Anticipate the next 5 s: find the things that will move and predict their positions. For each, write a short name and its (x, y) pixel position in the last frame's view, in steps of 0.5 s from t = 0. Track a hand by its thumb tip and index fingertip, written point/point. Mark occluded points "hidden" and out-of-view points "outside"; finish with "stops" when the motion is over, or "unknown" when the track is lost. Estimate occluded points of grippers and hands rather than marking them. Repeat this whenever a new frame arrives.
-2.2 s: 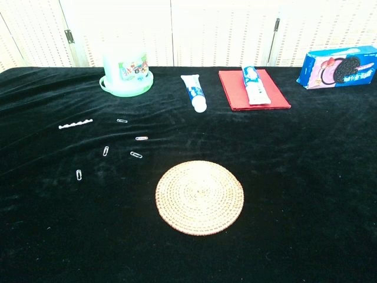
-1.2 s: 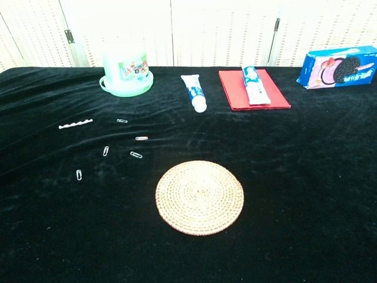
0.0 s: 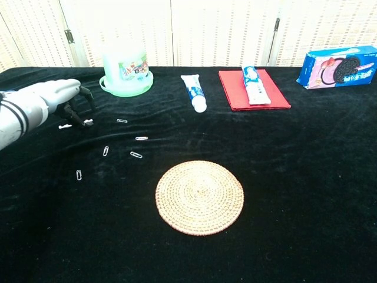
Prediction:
silver magnetic bead stick: (76, 124) (76, 124) (76, 124) (76, 124) (76, 124) (76, 124) (73, 122) (76, 120) (95, 124) (102, 140) (103, 150)
five-fingered robot hand: (86, 125)/(94, 110) (91, 125)/(94, 112) (91, 121)/(93, 110) (85, 123)/(87, 113) (81, 126)/(83, 117) (81, 127)/(83, 119) (80, 124)/(81, 118) (82, 121)/(83, 115) (101, 124)/(101, 117) (108, 139)/(110, 132) (108, 150)/(110, 143)

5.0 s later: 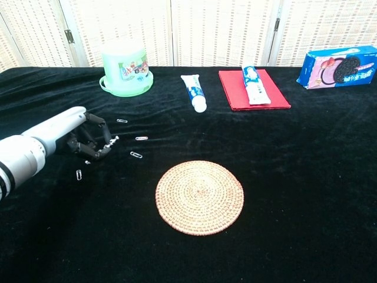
silver magnetic bead stick: (103, 150) (91, 152) (89, 153) (102, 144) (116, 135) (131, 133) (152, 141) (149, 144) (119, 129) (73, 113) (80, 132)
metal paper clip: (79, 175) (79, 175) (80, 169) (91, 156) (105, 146) (120, 144) (141, 152) (135, 152) (105, 140) (58, 125) (64, 143)
metal paper clip: (106, 151) (106, 151) (106, 151) (106, 151) (108, 147) (121, 145) (142, 153) (137, 152) (108, 139) (61, 125) (70, 143)
metal paper clip: (136, 155) (136, 155) (136, 155) (136, 155) (136, 155) (136, 155) (136, 155) (132, 153) (104, 140) (57, 126) (63, 143)
five-fingered robot hand: (108, 150)/(110, 143) (96, 152)/(97, 145) (95, 152)/(96, 145) (108, 144)/(109, 136) (121, 135)/(122, 128) (136, 133)/(136, 126) (158, 141)/(158, 134) (155, 145)/(155, 139) (125, 130)/(125, 123) (79, 115)/(80, 107) (82, 131)/(83, 104)

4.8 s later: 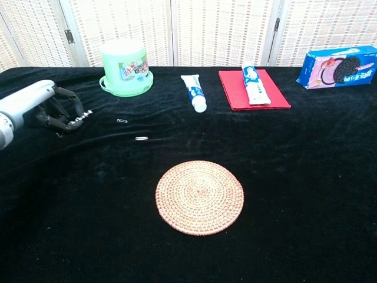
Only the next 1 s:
silver magnetic bead stick: (75, 121) (87, 150) (87, 150)
metal paper clip: (60, 133) (71, 157) (71, 157)
metal paper clip: (63, 133) (81, 157) (81, 157)
metal paper clip: (58, 134) (70, 157) (70, 157)
five-fingered robot hand: (81, 122)/(81, 115) (85, 143)/(86, 88) outside

